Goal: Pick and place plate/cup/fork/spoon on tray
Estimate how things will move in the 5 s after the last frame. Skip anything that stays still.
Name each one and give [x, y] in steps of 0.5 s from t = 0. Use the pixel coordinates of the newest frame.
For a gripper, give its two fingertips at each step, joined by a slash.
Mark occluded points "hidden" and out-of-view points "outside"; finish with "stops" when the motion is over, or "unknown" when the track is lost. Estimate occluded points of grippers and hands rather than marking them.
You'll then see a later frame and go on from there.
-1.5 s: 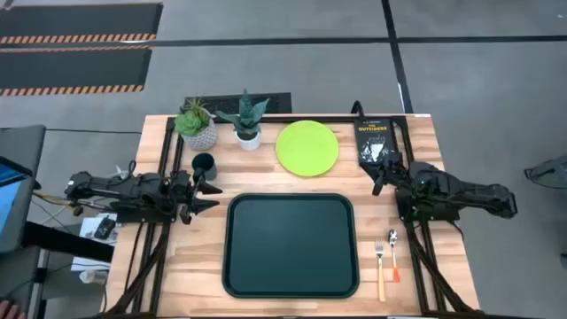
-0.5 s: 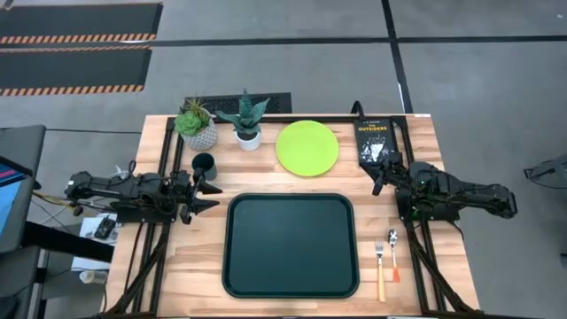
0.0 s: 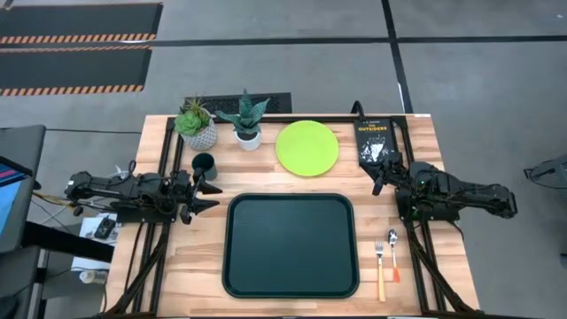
dark teal cup: [205, 167] [205, 167] [205, 167] [205, 167] [205, 167] [205, 167] [205, 167] [205, 167] [206, 164] [218, 161] [234, 191]
robot's left gripper: [223, 193]/[220, 203] [220, 175]/[219, 179] [218, 168]/[218, 170] [210, 158]/[205, 159] [232, 141]/[237, 144] [193, 152]/[207, 158] [188, 160]/[201, 162] [191, 159]/[203, 161] [197, 158]/[198, 158] [212, 154]/[212, 154] [232, 183]/[232, 183]
robot's right gripper: [359, 163]/[359, 162] [359, 162]/[359, 161] [359, 161]/[359, 161] [367, 150]/[366, 149] [351, 152]/[357, 147] [330, 164]/[341, 158] [326, 163]/[335, 157] stops

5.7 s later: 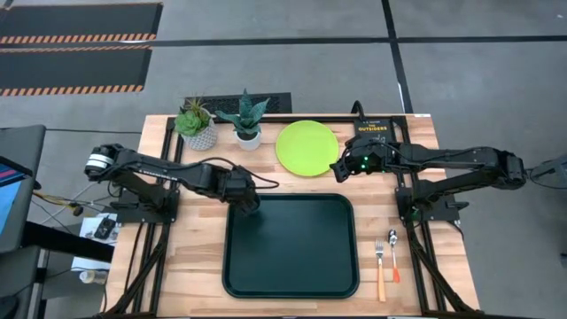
dark teal cup: [247, 205] [255, 203] [281, 199] [285, 200] [268, 201] [262, 200] [256, 200] [259, 199] [262, 198] [264, 198] [266, 198]
robot's left gripper: [243, 193]/[243, 193] [256, 192]/[256, 192] [280, 187]/[280, 187] [287, 189]/[287, 189] [264, 187]/[264, 187] [254, 191]/[254, 191] [252, 188]/[252, 188] [257, 190]/[257, 190] [259, 188]/[259, 188] [261, 184]/[261, 184] [267, 187]/[267, 187]

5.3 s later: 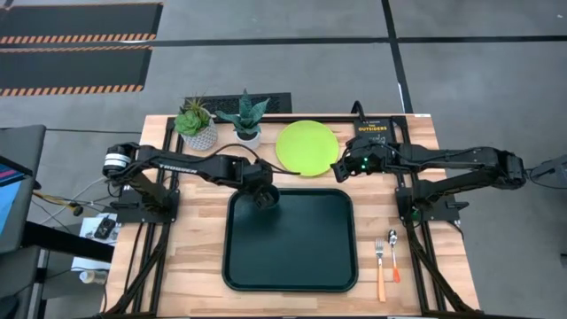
lime green plate: [307, 148] [307, 148] [307, 148] [306, 148] [304, 149] [298, 152] [299, 140] [300, 127] [294, 127] [287, 137] [286, 139]
robot's left gripper: [265, 187]/[265, 187] [265, 183]/[269, 188] [265, 177]/[274, 190] [246, 148]/[257, 160] [229, 151]/[240, 155] [234, 160]/[244, 163] [239, 154]/[248, 156] [241, 143]/[249, 142] [245, 136]/[250, 135] [260, 140]/[265, 139] [262, 140]/[262, 140]
robot's right gripper: [329, 165]/[339, 159] [329, 165]/[340, 160] [328, 165]/[340, 164] [323, 158]/[335, 160] [324, 160]/[332, 162] [328, 160]/[328, 160] [332, 141]/[332, 141] [332, 129]/[332, 129] [329, 129]/[329, 129] [321, 137]/[322, 137] [321, 137]/[321, 137]

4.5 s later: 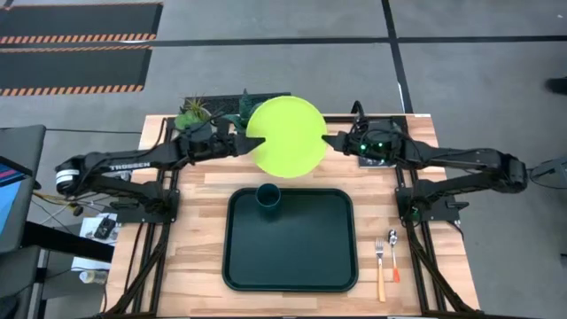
lime green plate: [287, 137] [286, 139] [281, 149] [266, 177] [243, 221] [234, 247] [243, 243] [247, 245] stops
robot's left gripper: [260, 140]/[265, 139] [262, 140]/[262, 140] [258, 144]/[258, 144] [238, 184]/[238, 184] [215, 236]/[215, 236] [216, 237]/[217, 238] [222, 234]/[222, 234] [228, 239]/[228, 239] [230, 237]/[230, 237] [230, 236]/[232, 236] [228, 236]/[236, 234]
robot's right gripper: [321, 137]/[322, 137] [321, 137]/[321, 137] [323, 136]/[326, 136] [336, 130]/[340, 130] [336, 135]/[341, 134] stops

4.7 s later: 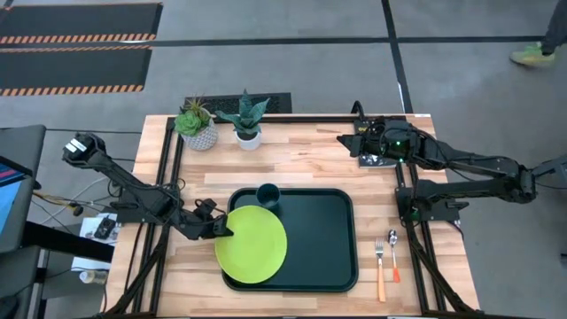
lime green plate: [251, 245] [252, 245] [253, 245] [255, 245] [258, 245] [262, 246] stops
robot's left gripper: [229, 235]/[234, 234] [229, 235]/[237, 233] [225, 236]/[235, 233] [225, 236]/[233, 232] [230, 231]/[238, 227] [227, 228]/[235, 226] [227, 228]/[235, 226] [234, 227]/[241, 227] [241, 227]/[246, 227] [235, 224]/[236, 225] [232, 214]/[230, 215]
robot's right gripper: [336, 137]/[341, 136] [336, 137]/[341, 136] [336, 139]/[342, 138] [337, 139]/[342, 138] [337, 140]/[343, 138] [337, 140]/[343, 138] [337, 142]/[343, 139] [342, 172]/[350, 169] [339, 209]/[347, 205] [346, 219]/[355, 215] [364, 230]/[375, 226]

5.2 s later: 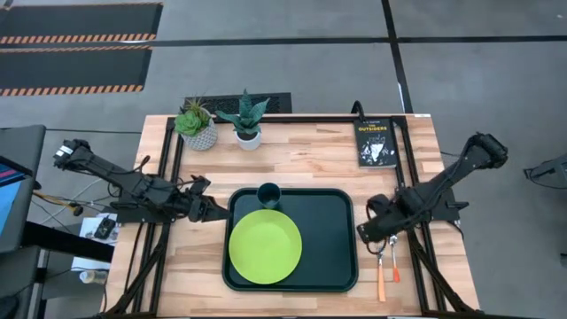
fork with peach handle: [380, 270] [380, 270] [380, 270] [382, 272] [377, 264] [361, 246] [337, 222] [332, 215] [333, 213] stops
robot's left gripper: [234, 215]/[232, 217] [235, 211]/[234, 213] [235, 209]/[235, 211] [236, 206]/[236, 208] [235, 204]/[236, 206] [239, 200]/[240, 200] [257, 198]/[258, 197] [285, 188]/[289, 190] [310, 192]/[314, 194] stops
robot's right gripper: [372, 236]/[385, 232] [378, 258]/[393, 256] [373, 277]/[387, 274] [385, 279]/[387, 278] [382, 266]/[383, 265] [361, 251]/[363, 250] [335, 228]/[337, 227] [330, 223]/[332, 222] [331, 221]/[333, 220] stops

